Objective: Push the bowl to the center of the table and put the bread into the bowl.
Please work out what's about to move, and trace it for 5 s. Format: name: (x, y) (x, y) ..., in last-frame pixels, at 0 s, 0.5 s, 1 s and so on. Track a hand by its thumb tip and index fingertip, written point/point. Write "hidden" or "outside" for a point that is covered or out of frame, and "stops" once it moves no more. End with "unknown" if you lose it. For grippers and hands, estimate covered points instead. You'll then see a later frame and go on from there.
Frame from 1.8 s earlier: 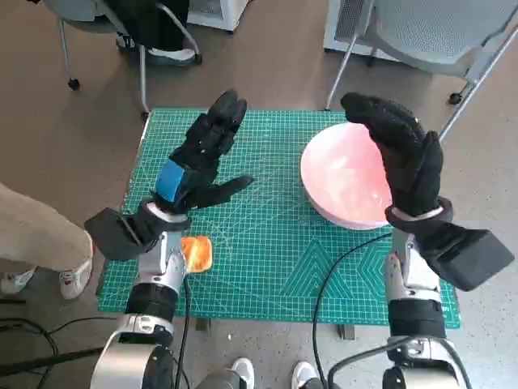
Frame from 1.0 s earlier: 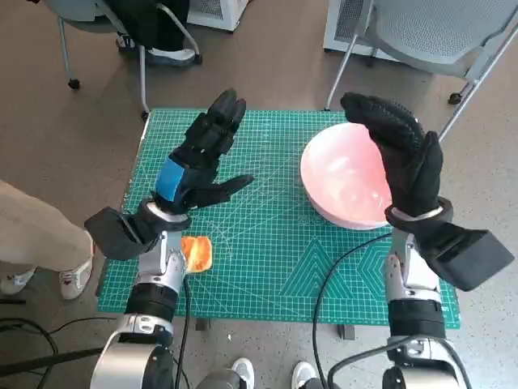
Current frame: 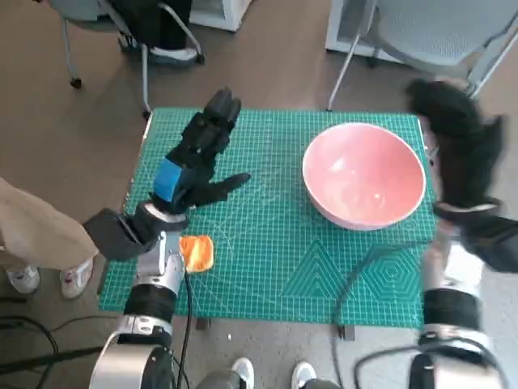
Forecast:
pink bowl: (362, 176) (362, 176) (362, 176) (362, 176) (362, 176) (362, 176) (362, 176) (359, 176) (353, 177) (342, 178) (327, 180)
left robot hand: (249, 176)/(227, 89) (249, 178)/(227, 92) (246, 178)/(223, 92) (243, 177)/(219, 91) (240, 178)/(216, 92) (237, 179)/(212, 92) (235, 179)/(209, 93) stops
right robot hand: (500, 117)/(409, 85) (516, 93)/(475, 60) (516, 96)/(464, 79) (516, 99)/(452, 97) (514, 106)/(455, 105) (509, 114)/(457, 112) (505, 122)/(459, 119) (488, 125)/(445, 122) (472, 126)/(431, 124) (457, 127)/(416, 125) (436, 127)/(397, 126)

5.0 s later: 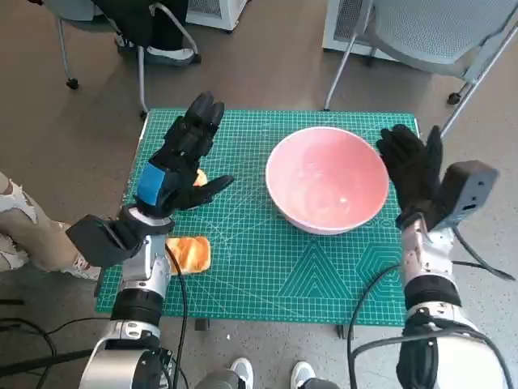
pink bowl: (327, 180) (312, 184) (297, 188) (291, 191) stops
left robot hand: (233, 178)/(207, 93) (232, 179)/(206, 94) (231, 179)/(206, 94) (230, 179)/(204, 95) (230, 179)/(203, 95) (230, 180)/(204, 97) (233, 181)/(207, 98) (229, 183)/(206, 96) (220, 187)/(203, 92) (209, 193)/(199, 91) (180, 234)/(186, 124)
right robot hand: (436, 127)/(397, 126) (417, 126)/(380, 126) (397, 126)/(362, 126) (386, 126)/(350, 127) (383, 124)/(347, 125) (391, 117)/(349, 114) (392, 112)/(331, 99) (393, 111)/(322, 93) (393, 112)/(319, 92) (393, 112)/(316, 91) (389, 113)/(312, 93)

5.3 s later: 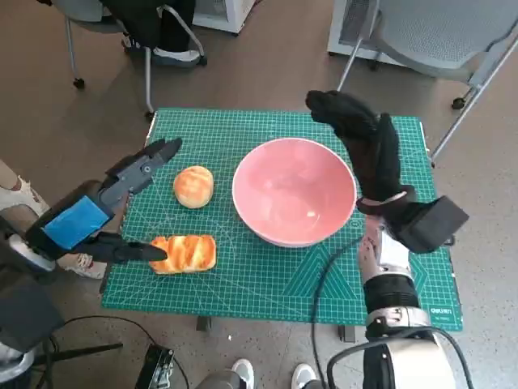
long ridged bread loaf: (176, 255) (176, 255) (176, 255) (176, 255) (176, 255) (176, 255) (177, 252) (179, 244) (178, 234) stops
left robot hand: (166, 255)/(180, 141) (173, 274)/(194, 182) (169, 285)/(208, 205) (171, 285)/(212, 210) (175, 284)/(212, 214) (179, 281)/(212, 218) (181, 276)/(213, 218) (182, 268)/(213, 213) (180, 258)/(215, 213) (179, 257)/(215, 215) (178, 259)/(215, 219)
right robot hand: (385, 114)/(308, 94) (385, 114)/(309, 95) (385, 115)/(309, 96) (391, 115)/(314, 96) (392, 115)/(315, 96) (393, 116)/(316, 97) (395, 118)/(318, 98) stops

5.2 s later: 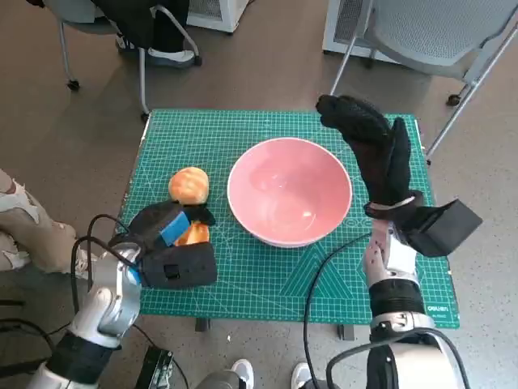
long ridged bread loaf: (176, 237) (179, 232) (181, 227) (188, 204) (224, 173) (273, 148) (293, 139) (296, 142) hidden (289, 216) (281, 204)
left robot hand: (178, 259)/(215, 221) (184, 257)/(219, 215) (191, 255)/(223, 208) (199, 232)/(232, 184) (232, 202)/(270, 157) (277, 177)/(316, 134) (297, 169)/(336, 130) (299, 168)/(340, 131) (299, 172)/(346, 122) (293, 174)/(342, 109) (259, 173)/(309, 93)
right robot hand: (399, 118)/(320, 98) (398, 119)/(319, 99) (396, 120)/(318, 100) (396, 119)/(318, 100) (398, 122)/(320, 102) (404, 126)/(326, 104) (416, 128)/(337, 105) (421, 129)/(343, 105) (424, 128)/(346, 102) (425, 129)/(348, 102) (428, 128)/(351, 101)

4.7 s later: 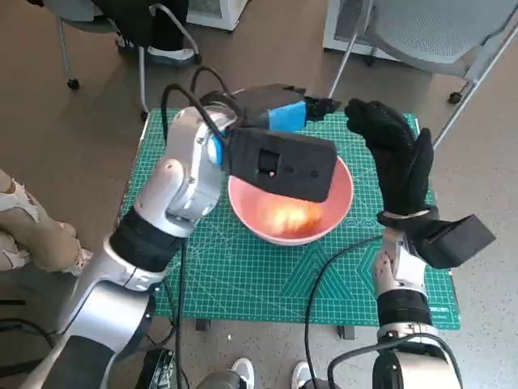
long ridged bread loaf: (289, 216) (276, 197) (281, 197) stops
left robot hand: (290, 174)/(341, 105) (239, 173)/(288, 86) (184, 182)/(200, 92) (179, 197)/(198, 108) (177, 203)/(206, 119) (182, 201)/(210, 135) (194, 202)/(206, 145) (185, 212)/(206, 160) stops

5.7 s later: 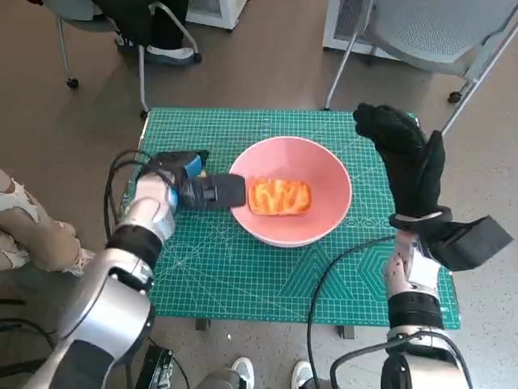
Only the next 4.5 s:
round bread bun: (188, 185) (186, 183) (185, 182) (184, 180) (188, 157) (195, 132) (204, 118) (231, 132) (270, 150) (274, 152)
left robot hand: (188, 207)/(207, 154) (187, 206)/(206, 160) (187, 205)/(205, 166) (186, 203)/(204, 173) (190, 180)/(210, 148) (196, 157)/(218, 119) (204, 146)/(229, 101) (230, 159)/(256, 116) (267, 176)/(295, 135) (271, 178)/(302, 141)

